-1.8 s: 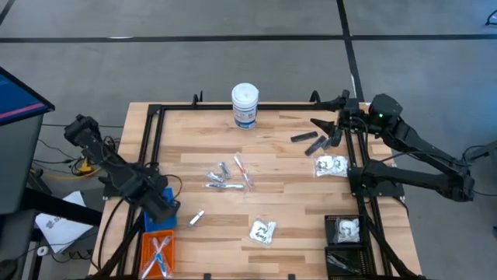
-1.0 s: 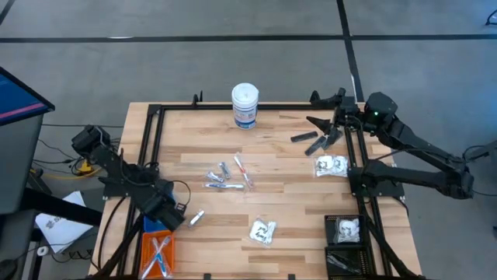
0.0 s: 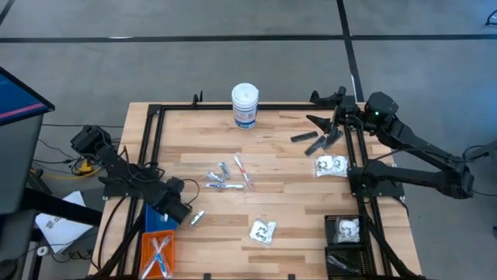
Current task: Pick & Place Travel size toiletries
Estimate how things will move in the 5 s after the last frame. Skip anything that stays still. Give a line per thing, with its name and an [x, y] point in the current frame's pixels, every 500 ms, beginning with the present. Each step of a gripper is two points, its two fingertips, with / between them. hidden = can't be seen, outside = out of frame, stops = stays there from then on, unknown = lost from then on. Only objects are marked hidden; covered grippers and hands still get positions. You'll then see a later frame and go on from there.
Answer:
robot's left gripper: [173, 203]/[173, 203] [172, 202]/[172, 202] [177, 197]/[177, 197] [174, 201]/[174, 201] [180, 200]/[180, 200] [182, 200]/[182, 200] [191, 199]/[191, 199] [209, 196]/[210, 196] [224, 179]/[224, 179] [223, 175]/[223, 176] [227, 180]/[229, 188]

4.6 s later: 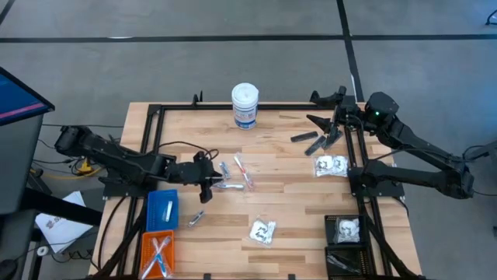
wrapped blue toothbrush: [224, 186] [224, 186] [224, 186] [223, 186] [217, 188] [196, 206] [165, 235] [153, 256] hidden hidden hidden
robot's left gripper: [223, 176]/[224, 179] [229, 180]/[230, 189] [233, 185]/[234, 193] [233, 183]/[233, 187] [228, 185]/[228, 185] [211, 192]/[212, 192] [170, 225]/[170, 225] [158, 245]/[158, 245] [159, 257]/[159, 257] [155, 248]/[156, 248] [155, 244]/[159, 245]
robot's right gripper: [306, 115]/[310, 101] [304, 114]/[308, 100] [303, 114]/[307, 99] [303, 114]/[307, 99] [303, 114]/[307, 99] [303, 114]/[307, 99] [303, 113]/[307, 99] [304, 111]/[308, 96] [296, 103]/[301, 88] [285, 98]/[290, 83] [285, 98]/[290, 84]

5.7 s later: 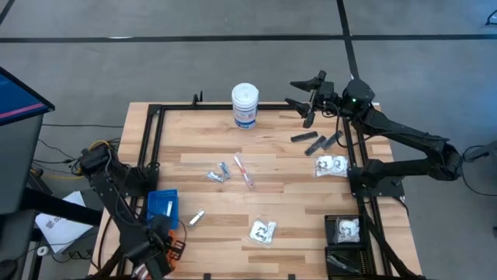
robot's left gripper: [162, 241]/[164, 242] [167, 246]/[167, 246] [165, 244]/[165, 244] [161, 236]/[161, 236] [165, 240]/[165, 240] [161, 243]/[161, 243] [172, 233]/[172, 233] [188, 216]/[188, 216] [188, 213]/[192, 218] [192, 213]/[197, 221] [192, 217]/[196, 225]
robot's right gripper: [285, 98]/[290, 84] [285, 98]/[290, 84] [285, 98]/[290, 84] [285, 98]/[290, 84] [285, 98]/[290, 84] [285, 98]/[290, 84] [285, 100]/[289, 86] [286, 108]/[290, 94] [291, 114]/[295, 100] [289, 120]/[292, 105] [289, 120]/[291, 106]

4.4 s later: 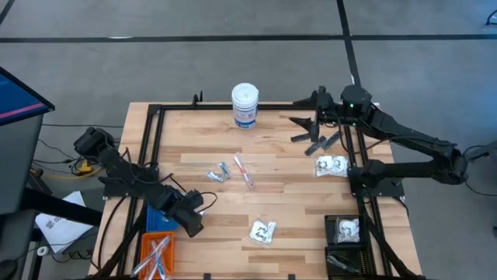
small toothpaste tube: [196, 218] hidden hidden hidden hidden [200, 209] [200, 203] [196, 198] [183, 199] [165, 198] [162, 205]
robot's left gripper: [192, 213]/[197, 221] [191, 217]/[196, 225] [192, 219]/[195, 224] [193, 220]/[194, 222] [201, 214]/[202, 216] [200, 211]/[201, 212] [200, 205]/[201, 207] [197, 198]/[198, 200] [183, 202]/[184, 204] [158, 202]/[160, 203] [157, 211]/[159, 212]

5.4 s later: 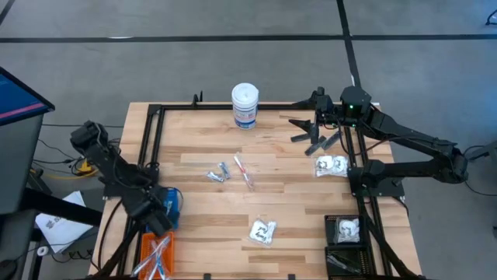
robot's left gripper: [156, 214]/[158, 214] [154, 211]/[161, 214] [169, 196]/[175, 199] [194, 159]/[198, 165] [223, 143]/[225, 152] [238, 133]/[240, 140] [248, 140]/[249, 147] [264, 163]/[264, 171] [269, 182]/[268, 190] [268, 189]/[266, 198] [268, 188]/[266, 197]
robot's right gripper: [289, 120]/[291, 106] [289, 120]/[291, 106] [289, 123]/[292, 109] [292, 131]/[295, 119] [290, 145]/[293, 135] [282, 154]/[282, 141] [296, 128]/[298, 127] [326, 130]/[326, 130] [333, 140]/[333, 140] [328, 143]/[328, 143] [314, 147]/[314, 147]

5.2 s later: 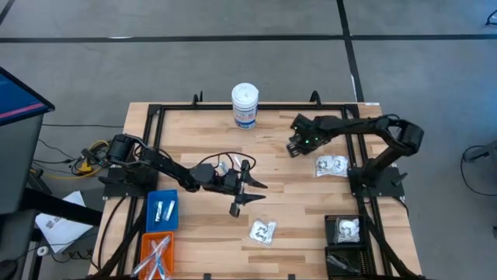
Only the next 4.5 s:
wrapped black comb: [303, 137] [303, 137] [302, 136] hidden hidden hidden [294, 131] [294, 131] [294, 135] [287, 151]
wrapped black comb: hidden [309, 144] [308, 143] [301, 144] [291, 154] [280, 165] [276, 169] stops
wrapped black comb: hidden [315, 146] [315, 146] [308, 148] [296, 159] [283, 172] [279, 176] stops
robot's right gripper: [298, 152]/[298, 152] [304, 139]/[304, 139] [313, 137]/[313, 137] [305, 146]/[305, 146] [284, 164]/[284, 164] [278, 143]/[278, 143] [291, 125]/[291, 125] [291, 130]/[291, 130] [291, 139]/[291, 139] [288, 152]/[288, 152]

